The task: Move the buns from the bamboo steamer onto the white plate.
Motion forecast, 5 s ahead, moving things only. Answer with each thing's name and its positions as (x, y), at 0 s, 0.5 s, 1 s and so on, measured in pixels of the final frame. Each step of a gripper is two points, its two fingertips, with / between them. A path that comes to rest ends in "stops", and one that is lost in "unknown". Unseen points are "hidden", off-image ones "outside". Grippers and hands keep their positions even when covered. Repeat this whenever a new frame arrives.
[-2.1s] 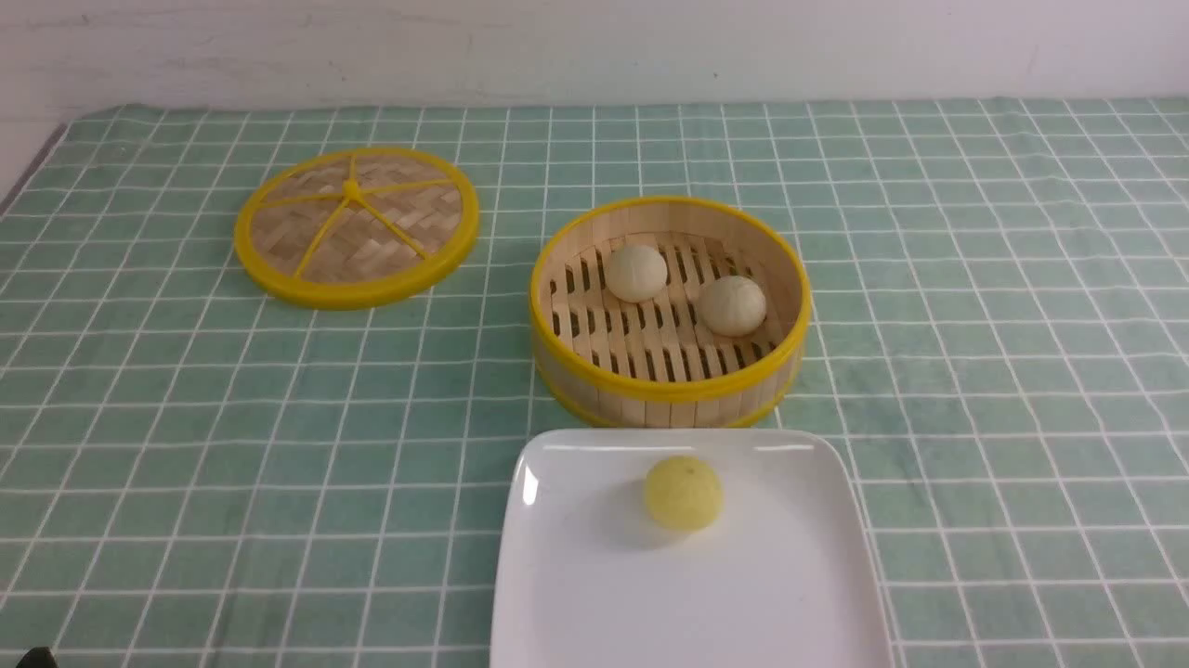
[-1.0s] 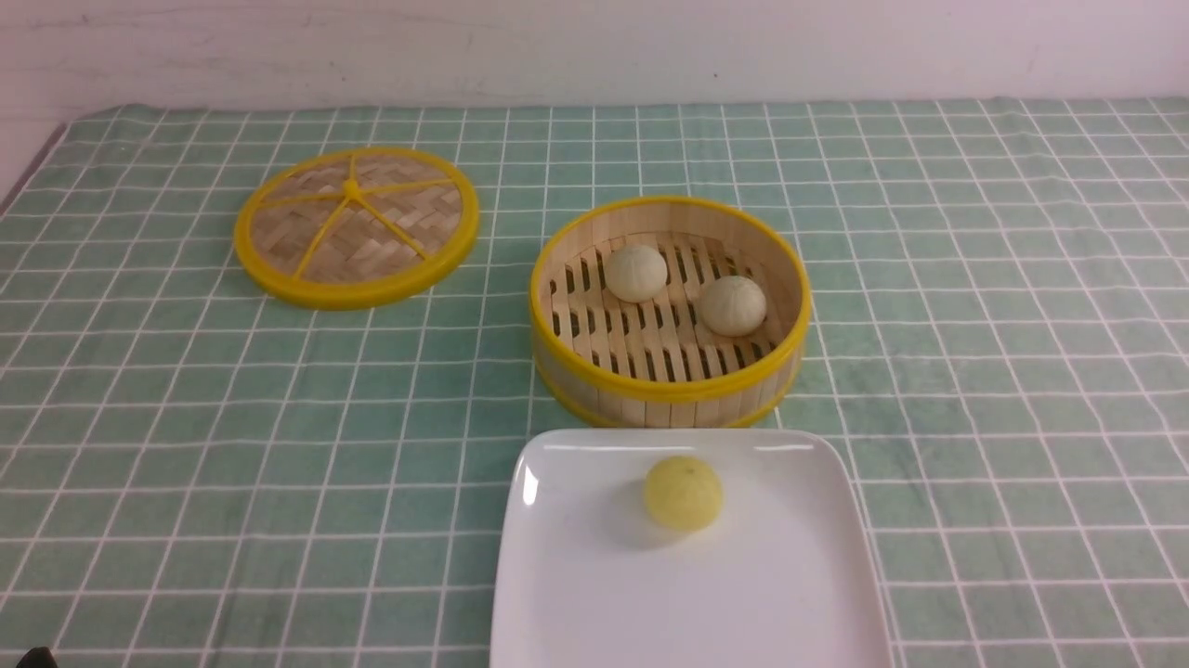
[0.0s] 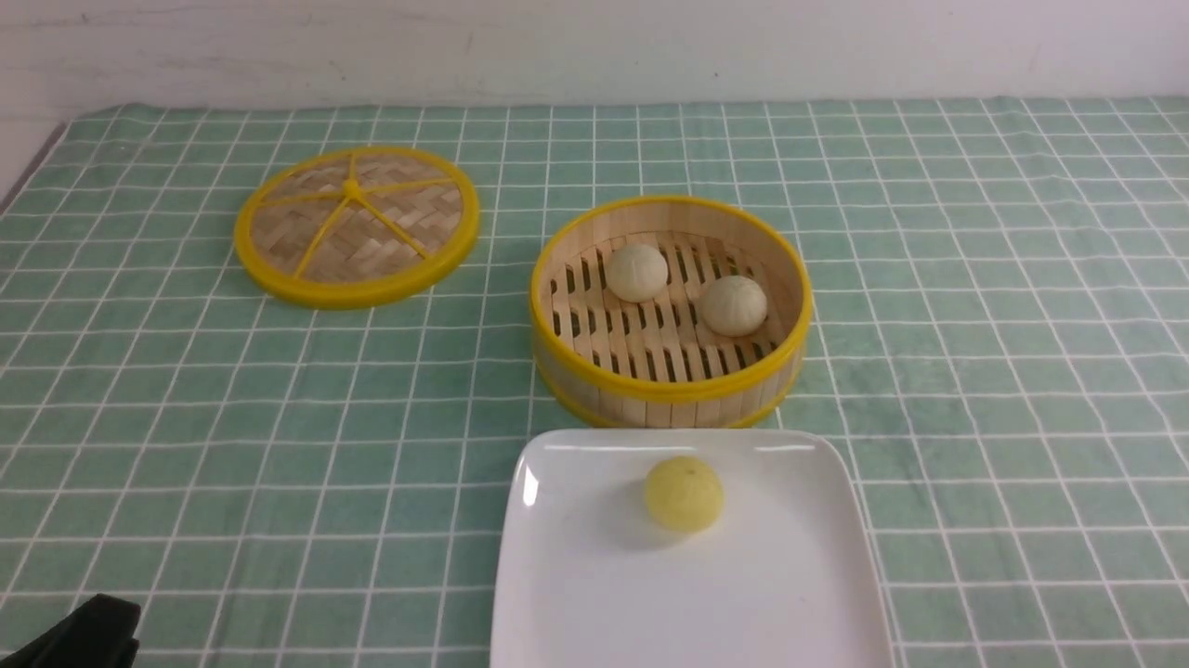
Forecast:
beige bun: (732, 306) (732, 306) (732, 306) (735, 306) (778, 304) (810, 333) (801, 487) (788, 538) stops
robot's left gripper: (110, 642)/(110, 612) (109, 657)/(110, 656) outside (217, 666)/(221, 665) (216, 664)/(222, 661) (213, 654)/(220, 651) (210, 644)/(222, 639) (244, 519)/(292, 495) (546, 295)/(590, 280) (608, 264)/(652, 272) (626, 282)/(630, 282)
robot's right gripper: outside outside (786, 401)/(811, 398) (714, 299)/(746, 288) (731, 311)/(734, 309) (829, 360)/(834, 358) (774, 506)/(806, 494) (865, 397)/(882, 385) (1127, 609)/(1127, 609) (1124, 661)/(1125, 660) (1116, 646)/(1118, 644)

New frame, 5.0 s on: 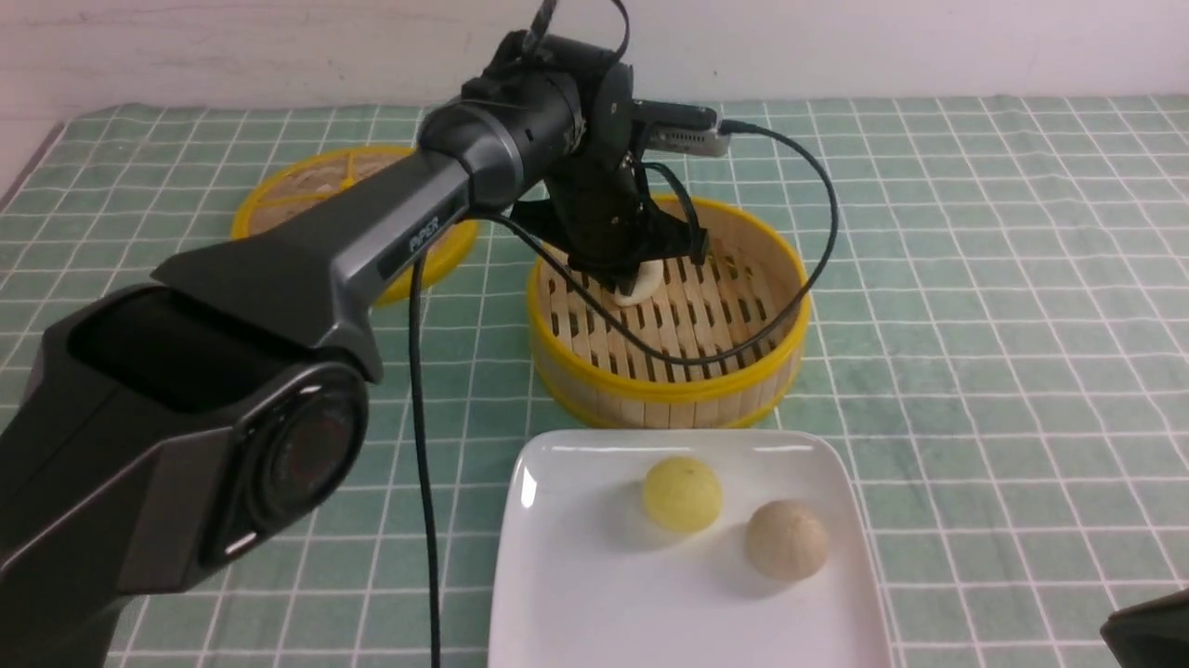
off-white bun: (633, 275) (606, 361) (578, 447) (565, 506) (615, 455) (609, 479) stops
robot's left gripper: (626, 282)/(630, 282) (517, 31)/(522, 32) (480, 452)/(484, 453) (570, 519)/(575, 519) (591, 460)/(625, 457) (572, 403)/(633, 398) (559, 370)/(591, 371) (549, 406)/(549, 406) (547, 414)/(547, 414) (547, 420)/(548, 420) (505, 329)/(506, 329)
robot's right gripper: (1116, 646)/(1118, 644) (1116, 647)/(1119, 644) (1114, 643)/(1117, 639) (1112, 641)/(1116, 637) (1116, 646)/(1122, 639) outside outside outside outside outside outside

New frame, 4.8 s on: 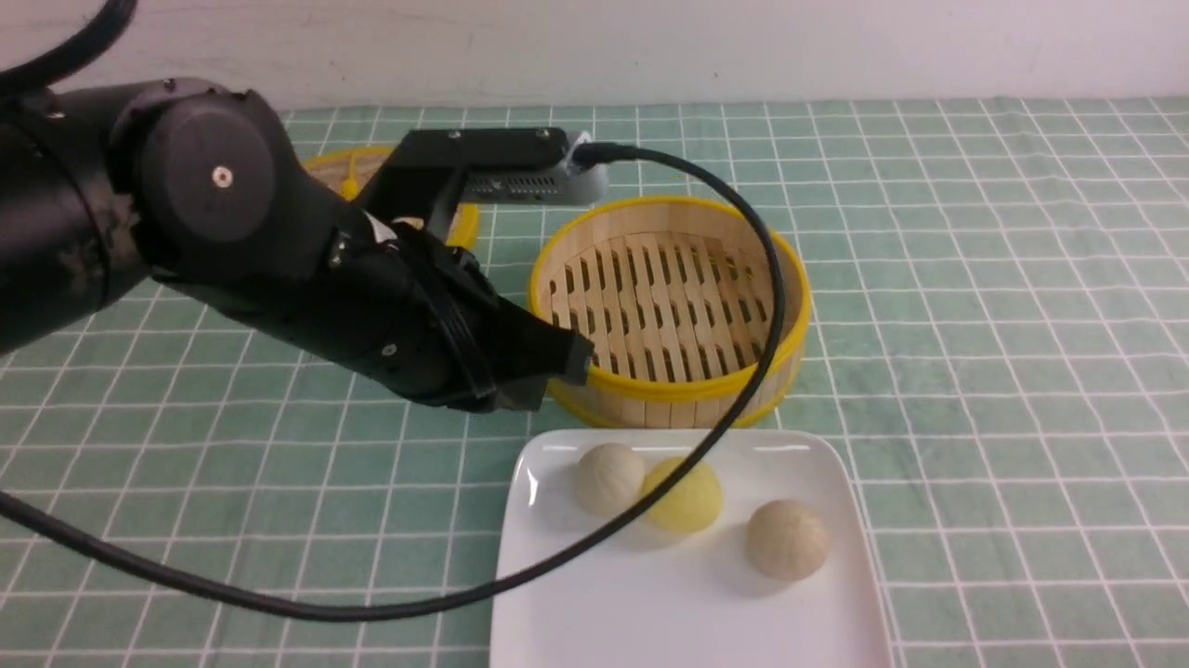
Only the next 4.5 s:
robot's left gripper: (534, 390)/(534, 391) (388, 323)/(389, 323) outside outside (95, 477)/(98, 477) (136, 515)/(141, 515) (32, 581)/(40, 580) outside stops

